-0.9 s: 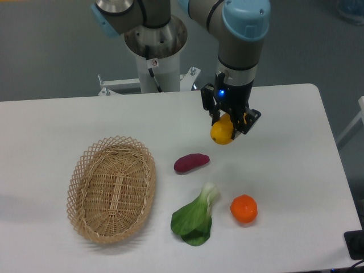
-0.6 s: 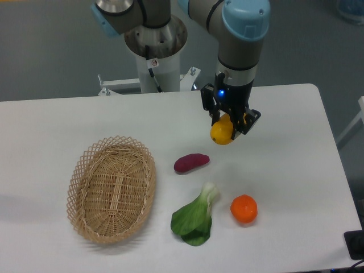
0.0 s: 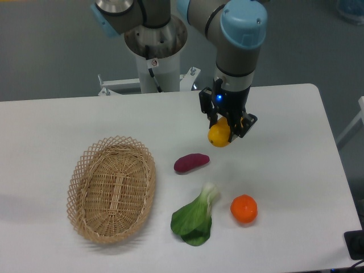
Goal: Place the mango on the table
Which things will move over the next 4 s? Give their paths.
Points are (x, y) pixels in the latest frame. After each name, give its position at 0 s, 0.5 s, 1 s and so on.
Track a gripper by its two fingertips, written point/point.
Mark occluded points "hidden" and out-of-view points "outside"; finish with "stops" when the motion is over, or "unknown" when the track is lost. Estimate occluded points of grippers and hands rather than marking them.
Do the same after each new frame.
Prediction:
yellow mango: (226, 129) (241, 146) (247, 165) (249, 164) (245, 165) stops
gripper: (230, 139)/(213, 128) (244, 156)/(229, 145) (248, 178)/(234, 167) (250, 174)/(237, 163) (246, 172)/(231, 160) (252, 175)/(229, 156) (261, 176)/(237, 158) (270, 165)/(245, 144) (281, 147)/(259, 125)

